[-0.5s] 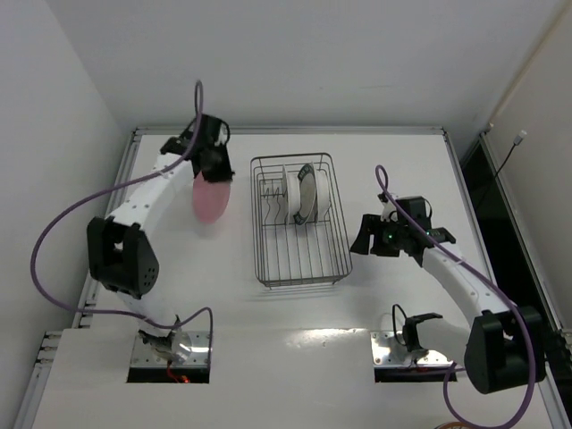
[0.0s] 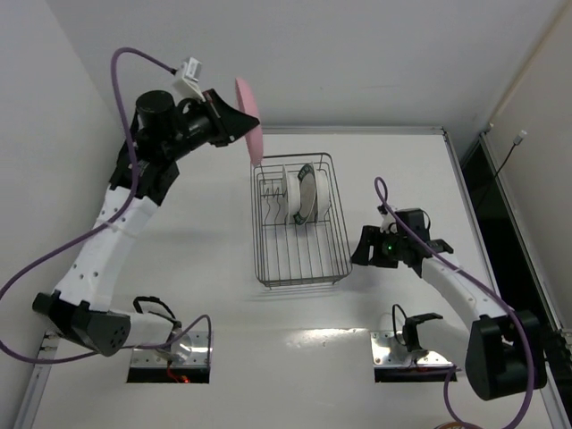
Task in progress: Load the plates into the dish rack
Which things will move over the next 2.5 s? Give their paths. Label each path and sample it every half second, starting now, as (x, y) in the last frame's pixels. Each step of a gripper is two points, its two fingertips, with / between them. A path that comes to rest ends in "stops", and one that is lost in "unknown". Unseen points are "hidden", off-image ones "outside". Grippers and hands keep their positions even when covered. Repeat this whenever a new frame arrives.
pink plate: (249, 122) (274, 156) (272, 178) (272, 193) stops
robot's left gripper: (257, 120)/(257, 120) (275, 148)/(275, 148) (272, 166)/(272, 166) (275, 185)/(275, 185) (271, 186)/(285, 176) (273, 144)/(290, 141)
robot's right gripper: (351, 260)/(366, 262) (349, 267)/(363, 270) (349, 266)/(363, 269) (350, 269)/(364, 271) (350, 256)/(365, 259) (365, 222)/(385, 224)

